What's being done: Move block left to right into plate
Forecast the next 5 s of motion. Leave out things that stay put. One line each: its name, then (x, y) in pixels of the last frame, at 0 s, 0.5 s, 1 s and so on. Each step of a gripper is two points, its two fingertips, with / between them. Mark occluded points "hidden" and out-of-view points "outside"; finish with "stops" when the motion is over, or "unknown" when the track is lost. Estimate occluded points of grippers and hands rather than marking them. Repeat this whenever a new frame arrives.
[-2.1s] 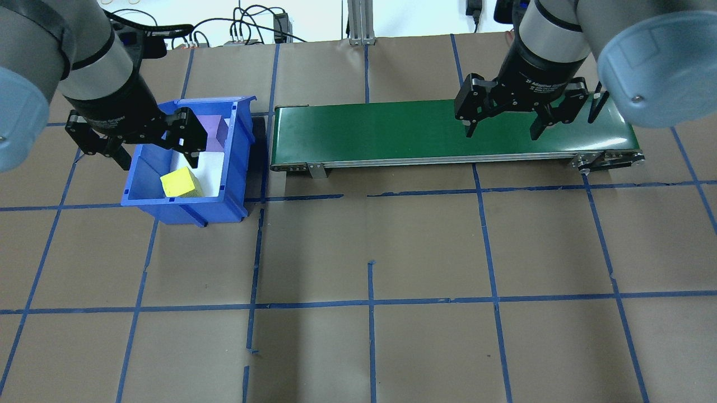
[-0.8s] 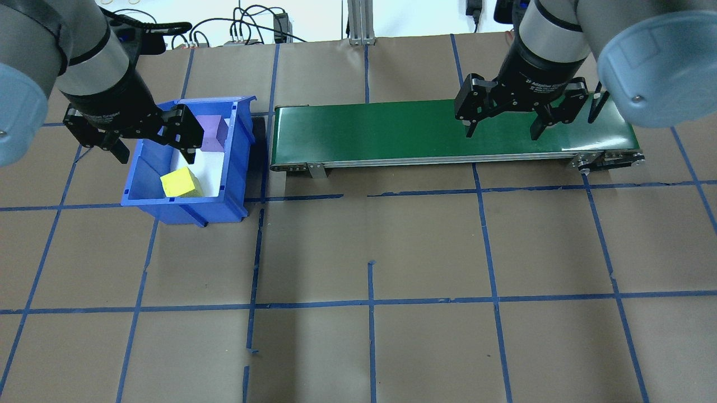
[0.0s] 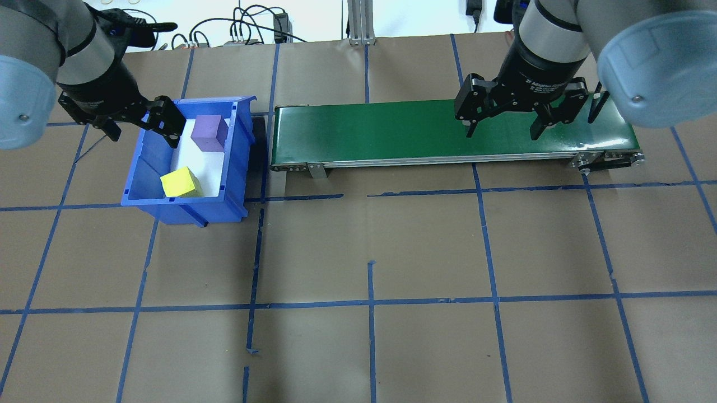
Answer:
purple block: (210, 133) (210, 133) (210, 133) (210, 133) (210, 133) (210, 133) (210, 133) (209, 133) (199, 111) (227, 99) (276, 101)
robot's left gripper: (119, 136)/(174, 143) (121, 124)/(168, 134) (157, 137)/(197, 144) (163, 125)/(203, 132) (169, 116)/(208, 118) (179, 119)/(217, 116) (186, 126)/(222, 123) (205, 135)/(214, 134) (191, 94)/(200, 93) (238, 68)/(249, 66) (261, 101)/(291, 97)

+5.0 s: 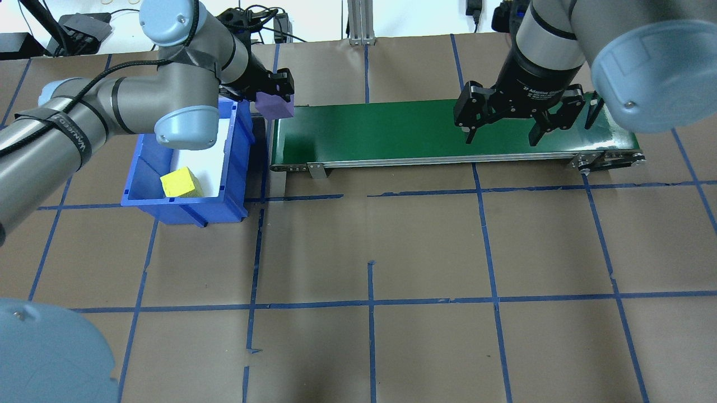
purple block: (276, 101) (286, 119) (295, 118) (316, 115) (331, 115) (345, 114) (359, 114) (374, 113) (387, 113) (400, 112) (417, 112)
robot's left gripper: (261, 101)/(290, 96) (260, 112)/(298, 107) (250, 103)/(290, 99) (198, 90)/(240, 93) (136, 111)/(180, 114) (127, 131)/(171, 124) (146, 135)/(188, 118) (157, 164)/(197, 145) (159, 185)/(199, 166) (155, 188)/(196, 171) (160, 192)/(198, 176)
robot's right gripper: (469, 138)/(528, 141) (470, 138)/(529, 140) (466, 138)/(522, 141) (461, 139)/(512, 141) (489, 112)/(538, 116) (527, 96)/(570, 101) (548, 105)/(586, 110) (554, 111)/(589, 117) (554, 115)/(588, 121) stops

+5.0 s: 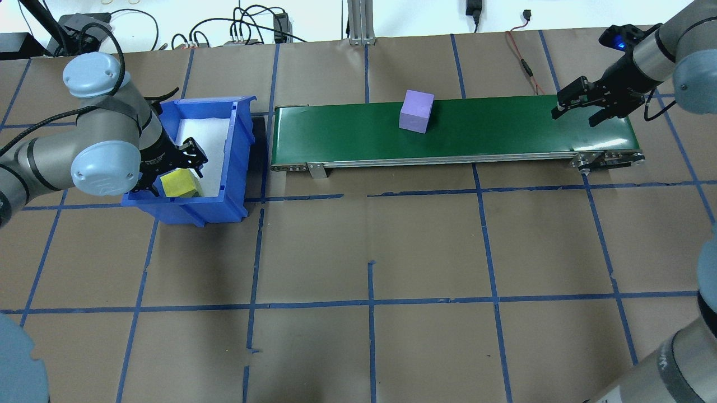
purple block: (417, 112) (430, 111) (443, 111) (458, 110) (471, 109) (485, 108) (500, 108) (512, 107) (530, 106) (545, 106) (556, 106)
yellow block: (181, 186) (181, 186) (181, 186) (176, 161) (190, 120) (240, 104) (282, 119) (305, 127) (323, 129) (338, 128) (352, 128)
robot's left gripper: (160, 192)/(198, 176) (168, 192)/(196, 180) (171, 192)/(195, 182) (162, 166)/(190, 155) (169, 113)/(201, 101) (245, 107)/(277, 99) (280, 123)/(309, 116) (278, 128)/(318, 118) (269, 110)/(310, 99) (176, 101)/(225, 87) (125, 154)/(185, 140)
robot's right gripper: (553, 117)/(588, 124) (554, 110)/(589, 118) (554, 106)/(589, 113) (554, 106)/(589, 113) (555, 106)/(589, 112) (555, 105)/(589, 112) (556, 102)/(591, 109) (542, 92)/(577, 101) (529, 95)/(565, 104) (530, 89)/(566, 100) (535, 99)/(564, 108)

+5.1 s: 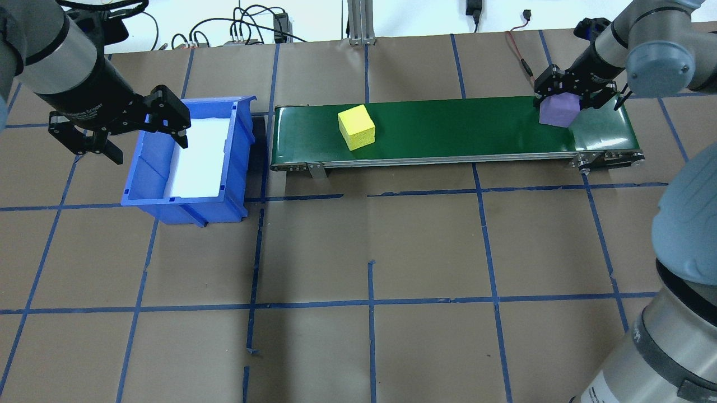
purple block: (559, 106) (575, 106) (623, 99) hidden hidden hidden hidden hidden hidden hidden hidden
yellow block: (356, 128) (371, 126) (386, 125) (401, 125) (417, 124) (433, 124) (448, 123) (464, 122) (480, 121) (492, 121) (507, 121)
robot's left gripper: (123, 158)/(183, 143) (119, 156)/(180, 140) (103, 150)/(166, 137) (90, 160)/(156, 149) (91, 170)/(157, 159) (94, 172)/(160, 161) stops
robot's right gripper: (538, 107)/(562, 114) (553, 114)/(570, 117) (604, 111)/(623, 111) (709, 157)/outside outside outside outside (716, 144)/outside (606, 112)/(644, 106) (563, 103)/(599, 101) (544, 98)/(578, 101)

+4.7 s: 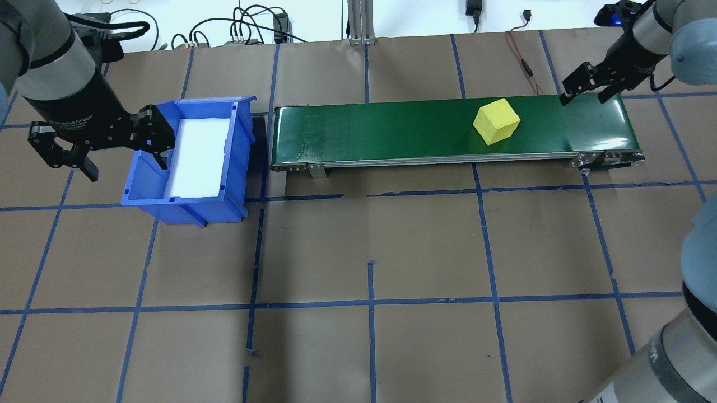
yellow block: (496, 121) (515, 120) (532, 120) (544, 121) (559, 117) (618, 120) hidden hidden hidden hidden hidden
robot's right gripper: (552, 98)/(587, 99) (539, 98)/(572, 102) (517, 105)/(549, 108) (523, 126)/(548, 126) (543, 126)/(560, 125) (612, 126)/(632, 125) outside outside outside outside outside

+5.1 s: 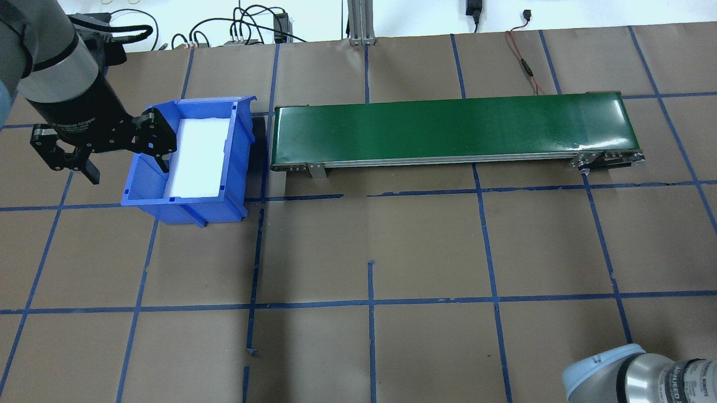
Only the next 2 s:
robot's right gripper: outside outside (672, 127)/outside (537, 122)/(603, 130) (482, 124)/(546, 133)

